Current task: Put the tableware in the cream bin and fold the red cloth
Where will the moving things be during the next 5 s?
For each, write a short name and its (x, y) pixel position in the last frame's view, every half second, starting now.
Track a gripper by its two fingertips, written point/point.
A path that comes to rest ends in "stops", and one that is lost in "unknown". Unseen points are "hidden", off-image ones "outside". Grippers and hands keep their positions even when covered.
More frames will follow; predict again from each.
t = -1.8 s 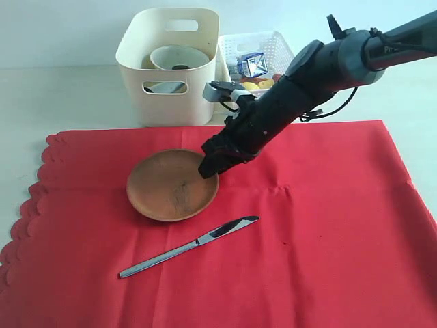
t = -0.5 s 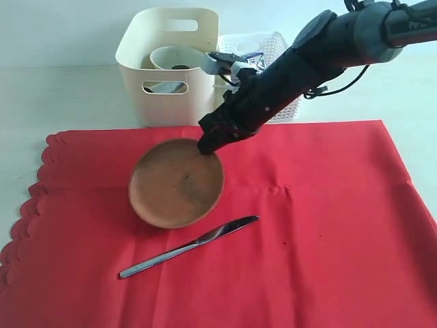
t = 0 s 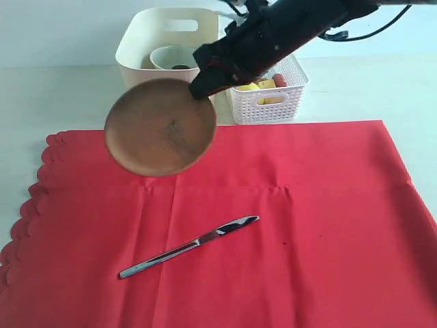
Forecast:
brown plate: (160, 127) (144, 40) (142, 8) (159, 19) (175, 30) (177, 43) (175, 59) (172, 74) stops
pale round bowl: (179, 61) (179, 61) (179, 61) (179, 61) (179, 61) (179, 61) hidden (186, 53) stops
robot's right gripper: (193, 98)/(196, 97) (182, 3)/(186, 4) outside outside (209, 12)/(213, 12) (207, 26)/(211, 27) (201, 32)/(214, 34) (194, 17)/(210, 19) (198, 4)/(215, 6) (210, 27)/(227, 29) (237, 70)/(254, 70)

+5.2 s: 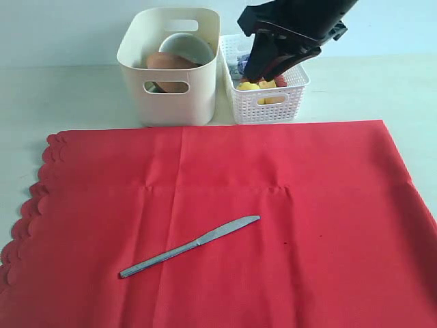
steel table knife: (190, 246) (190, 246) (190, 246) (190, 246) (190, 246) (190, 246) (190, 248) (193, 247) (163, 170) (140, 76) (149, 12)
robot's right gripper: (246, 79)/(263, 78) (262, 105)/(277, 101) (208, 163)/(219, 150) (170, 249)/(174, 227) (177, 263)/(173, 233) (178, 267)/(175, 238) (180, 270)/(177, 244) (178, 260)/(177, 252) (147, 183)/(148, 174) (118, 66)/(121, 57) outside

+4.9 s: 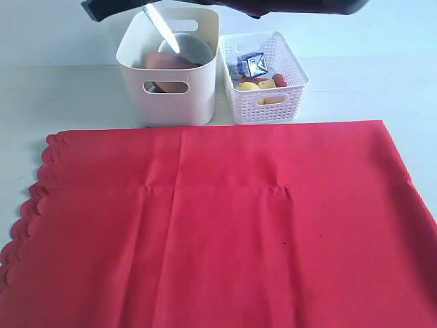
steel table knife: (148, 10) (153, 19) (156, 27) hidden hidden hidden (201, 66) stops
robot's right gripper: outside outside outside (145, 27)/(151, 24) (146, 37)/(158, 31) (144, 28)/(162, 22) (101, 22)/(120, 15) (95, 30)/(113, 22) (159, 58)/(167, 53) (206, 40)/(206, 39) (285, 49)/(286, 49)

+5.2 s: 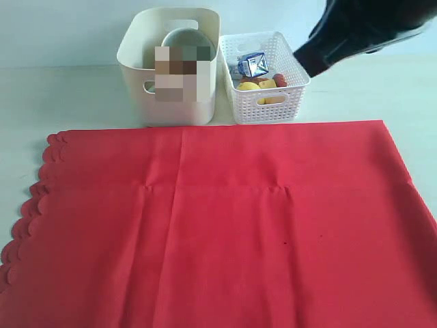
robot's left gripper: outside outside outside outside outside outside outside outside outside (5, 163)/(5, 163) (40, 183)/(41, 183)
robot's right gripper: (319, 40)/(319, 39) outside outside outside outside outside outside outside outside (400, 169)/(401, 168) (330, 167)/(330, 167)

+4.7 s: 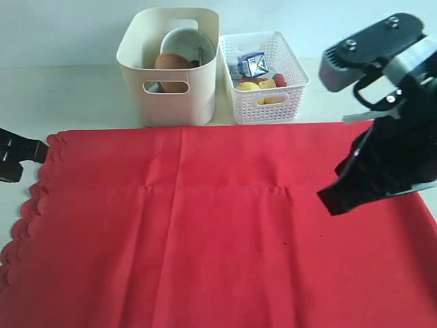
red scalloped cloth: (218, 225) (218, 225) (218, 225) (218, 225) (218, 225) (219, 225) (220, 225) (222, 225) (245, 221) (290, 215) (321, 213)
robot's left gripper: (31, 177)/(31, 177) (39, 188)/(40, 188) (30, 197)/(45, 192) (24, 201)/(58, 192) (33, 210)/(65, 202) (45, 216)/(74, 207) (65, 221)/(92, 215) (98, 206)/(100, 206) (161, 167)/(163, 167) (264, 136)/(266, 136) (344, 134)/(347, 133)
robot's right gripper: (344, 176)/(344, 176) (342, 161)/(342, 161) (370, 179)/(370, 179) (363, 184)/(364, 184) (356, 196)/(356, 196) (355, 198)/(355, 198) (354, 198)/(354, 198) (353, 197)/(354, 197) (353, 197)/(354, 197) (354, 198)/(354, 198) (401, 142)/(401, 142)

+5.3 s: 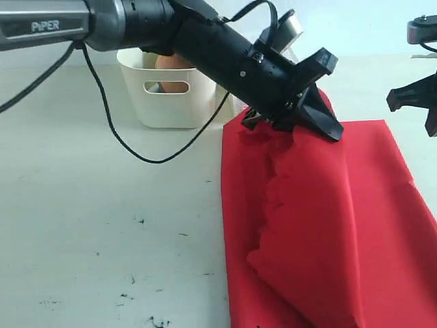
red scalloped cloth: (326, 216) (330, 225) (330, 222) stops
robot's left gripper: (363, 144)/(366, 143) (368, 181)/(406, 190) (289, 153)/(321, 170) (359, 150)/(394, 154) (348, 137)/(364, 142) (302, 132)/(303, 132) (271, 160)/(272, 160) (241, 145)/(241, 145) (182, 109)/(183, 109) (30, 109)/(30, 110) outside
robot's right gripper: (432, 130)/(432, 130) (412, 95)/(412, 95) (398, 91)/(399, 91) (396, 88)/(396, 88) (381, 83)/(381, 83) (347, 163)/(348, 163) (364, 196)/(364, 196) (407, 249)/(407, 249) (428, 196)/(428, 196) (325, 184)/(325, 184) (317, 194)/(317, 194)

